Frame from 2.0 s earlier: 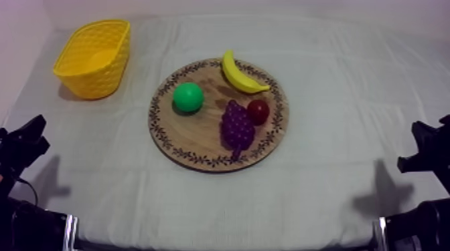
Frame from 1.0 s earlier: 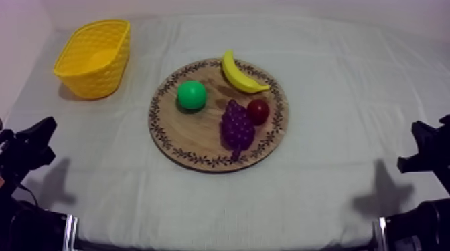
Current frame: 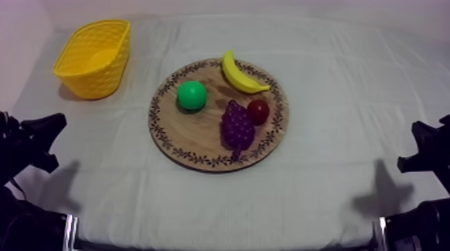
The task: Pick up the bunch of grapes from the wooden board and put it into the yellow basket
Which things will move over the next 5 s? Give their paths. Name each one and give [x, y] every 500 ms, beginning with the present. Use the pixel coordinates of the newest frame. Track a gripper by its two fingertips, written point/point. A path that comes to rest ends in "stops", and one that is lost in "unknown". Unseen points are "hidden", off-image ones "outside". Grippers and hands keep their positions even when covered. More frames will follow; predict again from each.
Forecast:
robot's left gripper: [65, 124]/[65, 124] [68, 97]/[68, 97] [86, 74]/[86, 74] [127, 68]/[127, 68] [184, 79]/[184, 79] [223, 87]/[231, 88] [205, 87]/[246, 95] [200, 97]/[253, 108] [203, 116]/[250, 129] [212, 120]/[258, 132] [212, 123]/[254, 134]

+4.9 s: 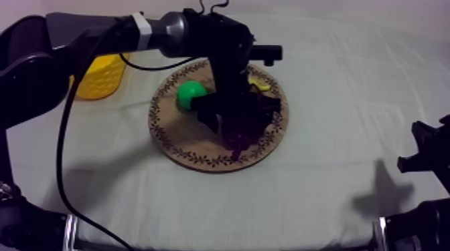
purple grape bunch: [238, 129] [238, 130] [238, 103] [225, 70] [187, 45] [135, 20] [93, 6] [81, 11] [85, 25] [92, 41] [98, 57]
small red apple: hidden hidden [243, 121] [232, 125] [239, 122] [247, 119] [241, 122] stops
robot's left gripper: [211, 123]/[255, 134] [216, 124]/[250, 134] [217, 101]/[253, 112] [201, 64]/[241, 71] [168, 48]/[205, 51] [116, 26]/[147, 24] [72, 13]/[99, 6] [65, 18]/[92, 11] [74, 42]/[99, 36] [79, 52]/[105, 47] [73, 53]/[109, 45]

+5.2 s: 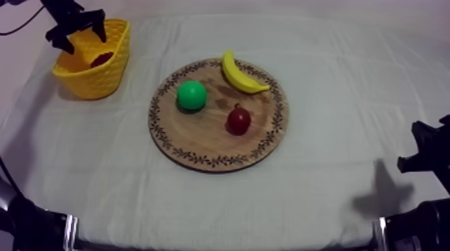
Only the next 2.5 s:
small red apple: [238, 121] [240, 120] [242, 120] [245, 120] [247, 119] [248, 118]
robot's left gripper: [70, 52]/[106, 45] [60, 50]/[84, 45] [45, 60]/[60, 57] [49, 77]/[59, 78] [58, 114]/[59, 114] [60, 141]/[60, 141]

